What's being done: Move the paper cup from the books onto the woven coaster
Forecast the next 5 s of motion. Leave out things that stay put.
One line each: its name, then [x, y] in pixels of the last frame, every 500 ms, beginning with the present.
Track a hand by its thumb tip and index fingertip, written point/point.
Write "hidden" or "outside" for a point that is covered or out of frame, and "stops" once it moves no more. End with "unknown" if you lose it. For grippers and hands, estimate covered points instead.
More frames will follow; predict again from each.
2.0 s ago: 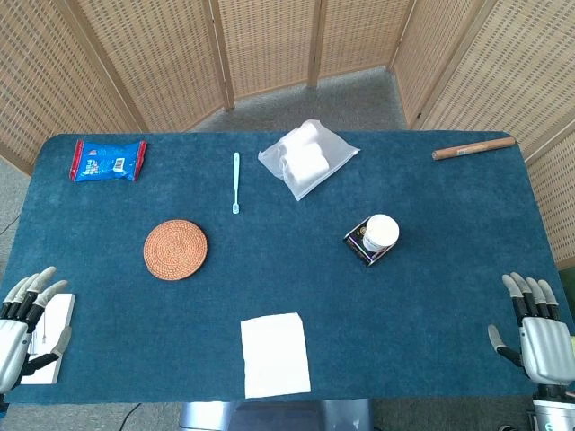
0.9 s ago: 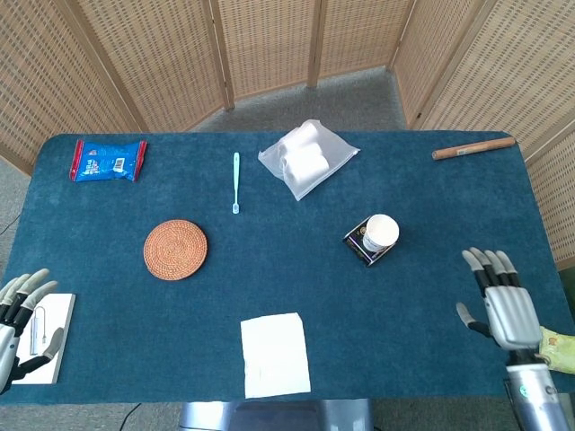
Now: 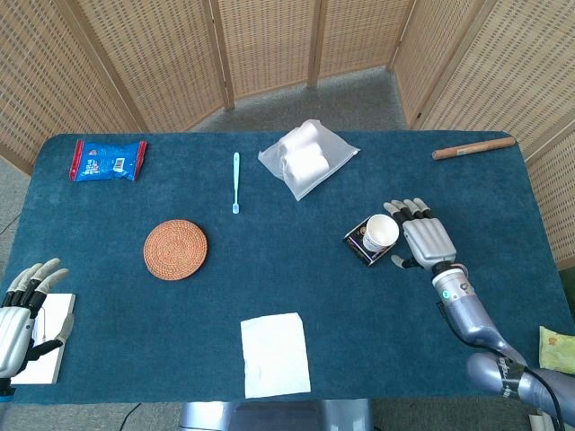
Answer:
white paper cup: [380, 233] [379, 233] [378, 235] [367, 248] [325, 263] [295, 258] [287, 256] [279, 256] stops
left robot hand: [72, 314]/[68, 270] [69, 315]/[66, 271] [69, 315]/[66, 272] [72, 312]/[68, 269] [71, 314]/[69, 271] [59, 321]/[56, 277] [52, 323]/[47, 280] [49, 324]/[42, 280] [51, 323]/[42, 275] [70, 320]/[68, 270] [117, 310]/[131, 262]
right robot hand: [393, 257]/[385, 205] [384, 250]/[375, 198] [381, 251]/[374, 213] [370, 262]/[362, 225] [332, 277]/[321, 240] [302, 273]/[289, 235] [294, 271]/[281, 233] [288, 271]/[274, 232] [297, 275]/[278, 230] [342, 267]/[326, 219] [406, 251]/[402, 199]

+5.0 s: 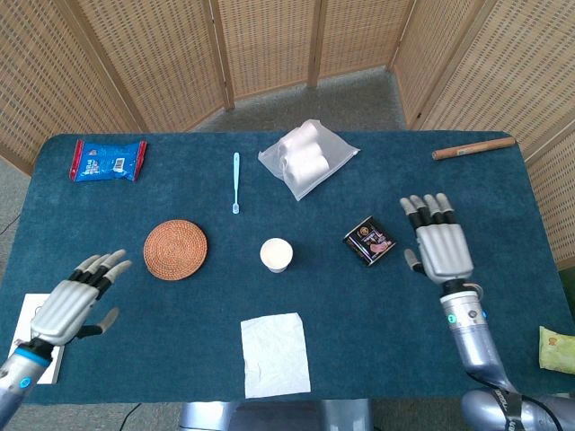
white paper cup: [277, 255] [277, 255] [277, 255] [277, 255] [277, 255] [276, 253] [226, 237] [151, 240] [134, 242] [164, 239] [161, 242]
left robot hand: [117, 310]/[131, 262] [179, 286]/[197, 244] [232, 277]/[253, 240] [267, 278]/[290, 243] [282, 268]/[302, 239] [282, 262]/[300, 237] [227, 251]/[247, 218] [156, 252]/[169, 215] [139, 252]/[148, 216] [167, 249]/[178, 215] [168, 253]/[180, 215]
right robot hand: [406, 251]/[402, 199] [455, 246]/[460, 192] [467, 262]/[477, 209] [478, 269]/[490, 216] [480, 274]/[493, 222] [480, 276]/[495, 224] [473, 275]/[485, 223] [458, 274]/[467, 222] [457, 276]/[467, 224] [466, 279]/[478, 227] [466, 278]/[479, 226]

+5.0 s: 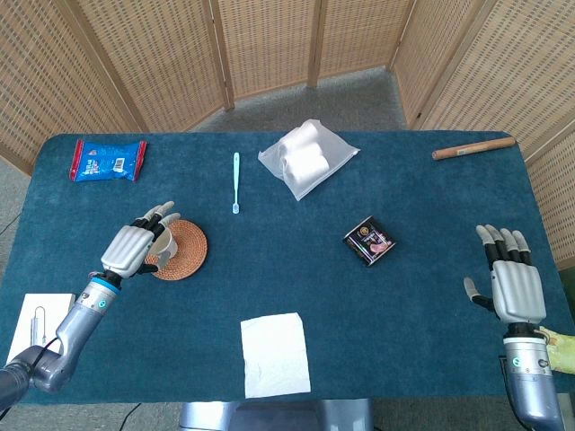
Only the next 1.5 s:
left robot hand: [168, 253]/[180, 215] [173, 258]/[186, 217] [127, 263]/[131, 214] [65, 272]/[57, 218]

